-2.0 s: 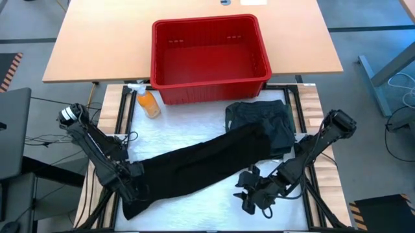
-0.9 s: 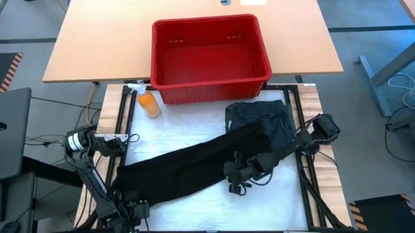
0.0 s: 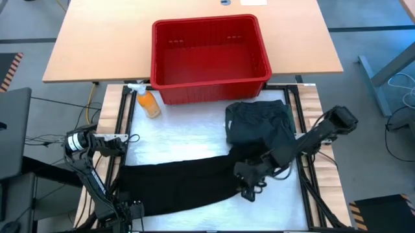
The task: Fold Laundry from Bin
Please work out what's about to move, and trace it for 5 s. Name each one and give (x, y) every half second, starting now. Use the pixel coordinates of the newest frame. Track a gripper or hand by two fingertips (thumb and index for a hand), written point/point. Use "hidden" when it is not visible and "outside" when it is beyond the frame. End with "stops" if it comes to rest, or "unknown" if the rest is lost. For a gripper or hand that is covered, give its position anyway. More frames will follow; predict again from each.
black trousers: (191, 182) (195, 184) (203, 194) (203, 193) (203, 193) (204, 193) (204, 193) (205, 191) (199, 186) (207, 186) (207, 182)
left gripper: (127, 205)/(130, 205) (126, 205)/(128, 205) (126, 204)/(128, 204) (138, 198)/(142, 194) (150, 192)/(156, 184) (160, 185)/(165, 177) (167, 177)/(169, 173) (166, 175)/(168, 171) (163, 173)/(166, 169) (177, 170)/(180, 166) (181, 164)/(184, 158)
right gripper: (239, 179)/(240, 177) (254, 179)/(255, 177) (261, 188)/(263, 184) (261, 185)/(261, 180) (260, 182)/(259, 175) (259, 179)/(258, 172) (258, 176)/(259, 173) (266, 181)/(267, 178) (267, 182)/(268, 177) (267, 196)/(266, 187) (269, 207)/(269, 197)

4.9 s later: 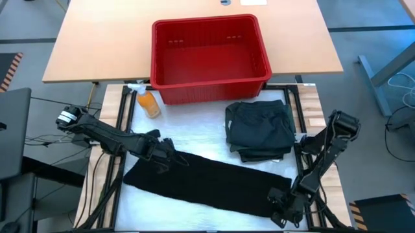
black trousers: (207, 183) (207, 178) (207, 176) (206, 175) (204, 175) stops
left gripper: (181, 166)/(185, 160) (178, 154)/(182, 149) (177, 168)/(180, 164) (176, 186)/(178, 183) (173, 184)/(176, 181) (171, 182)/(173, 179) (180, 185)/(183, 181) (183, 187)/(186, 182) stops
right gripper: (269, 207)/(268, 197) (272, 208)/(271, 199) (271, 207)/(270, 198) (271, 206)/(270, 196) (274, 201)/(273, 192) (276, 195)/(275, 188) (275, 193)/(274, 187) (277, 194)/(276, 189) (276, 199)/(275, 193) (277, 197)/(276, 191) (274, 190)/(274, 185)

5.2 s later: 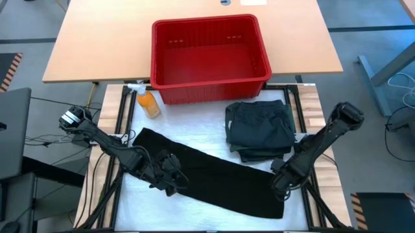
left gripper: (184, 187)/(187, 183) (184, 187)/(187, 183) (184, 187)/(187, 183) (183, 187)/(187, 183) (183, 188)/(186, 184) (188, 191)/(191, 187) (202, 182)/(205, 179) (204, 184)/(206, 182) (204, 180)/(207, 178) (205, 167)/(209, 163) (207, 165)/(210, 163)
right gripper: (272, 188)/(272, 183) (269, 190)/(269, 184) (269, 196)/(268, 190) (266, 197)/(265, 189) (269, 197)/(269, 190) (273, 200)/(273, 192) (269, 201)/(270, 193) (264, 201)/(265, 194) (257, 206)/(257, 201) stops

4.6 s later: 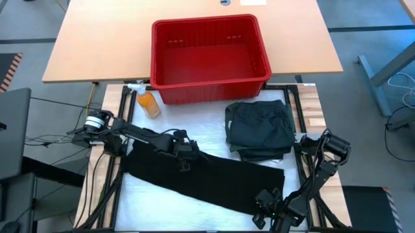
black trousers: (203, 175) (203, 175) (203, 175) (208, 177) (211, 184) (209, 186) (208, 186) (209, 186) (210, 186) (214, 188) (218, 189)
left gripper: (206, 164)/(209, 161) (207, 166)/(211, 163) (209, 168)/(213, 166) (193, 182)/(196, 179) (175, 193)/(178, 189) (170, 194)/(172, 191) (169, 194)/(171, 190) (169, 194)/(171, 190) (172, 191)/(175, 188) (179, 184)/(183, 181) (186, 177)/(191, 175)
right gripper: (256, 206)/(257, 201) (259, 203)/(259, 197) (261, 200)/(262, 194) (268, 204)/(269, 198) (269, 207)/(271, 199) (267, 202)/(269, 194) (268, 198)/(270, 191) (271, 197)/(273, 191) (272, 197)/(274, 190) (270, 202)/(271, 196) (267, 208)/(269, 201)

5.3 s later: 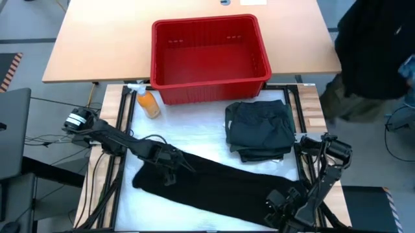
left gripper: (190, 173)/(195, 171) (175, 164)/(180, 161) (172, 164)/(176, 161) (172, 166)/(176, 163) (177, 169)/(181, 167) (178, 159)/(182, 157) (179, 152)/(183, 149) (178, 148)/(182, 147) (177, 145)/(181, 144) (178, 149)/(182, 147) (181, 156)/(185, 154)
right gripper: (266, 211)/(267, 204) (271, 209)/(273, 202) (271, 208)/(272, 200) (268, 206)/(270, 199) (268, 207)/(269, 200) (257, 206)/(258, 198) (223, 200)/(224, 190) (218, 201)/(219, 192) (213, 201)/(213, 193) (210, 198)/(210, 190) (211, 188)/(210, 179)
human hand: outside (362, 111)/(361, 115) (364, 134)/(362, 139) (366, 164)/(364, 169) outside outside (405, 215)/(401, 217) (399, 210)/(395, 213) (393, 205)/(389, 208) (388, 202)/(385, 206) (387, 201)/(383, 205)

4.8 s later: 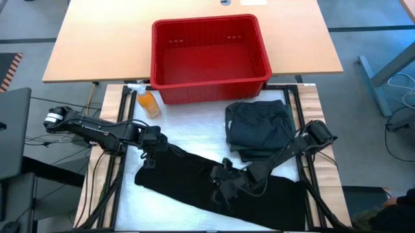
black trousers: (222, 189) (222, 189) (222, 189) (222, 189) (222, 188) (222, 187) (221, 187) (215, 183) (206, 178) stops
left gripper: (180, 157)/(184, 154) (183, 156)/(187, 154) (185, 154)/(188, 152) (184, 149)/(188, 147) (183, 141)/(186, 139) (183, 136)/(186, 135) (185, 140)/(189, 139) (184, 142)/(187, 141) (181, 137)/(185, 137) (182, 141)/(186, 140) (180, 150)/(184, 148)
right gripper: (212, 194)/(211, 184) (209, 181)/(209, 173) (207, 172)/(207, 166) (207, 170)/(206, 165) (208, 170)/(207, 164) (209, 171)/(209, 166) (213, 180)/(213, 175) (221, 193)/(221, 188) (234, 192)/(235, 185) (262, 201)/(264, 191) (270, 200)/(273, 190)
human hand: (387, 201)/(383, 205) (387, 201)/(383, 205) (385, 200)/(382, 202) (381, 197)/(378, 195) (394, 194)/(391, 189) (410, 192)/(407, 186) outside outside outside (406, 153)/(400, 148) (407, 159)/(402, 154)

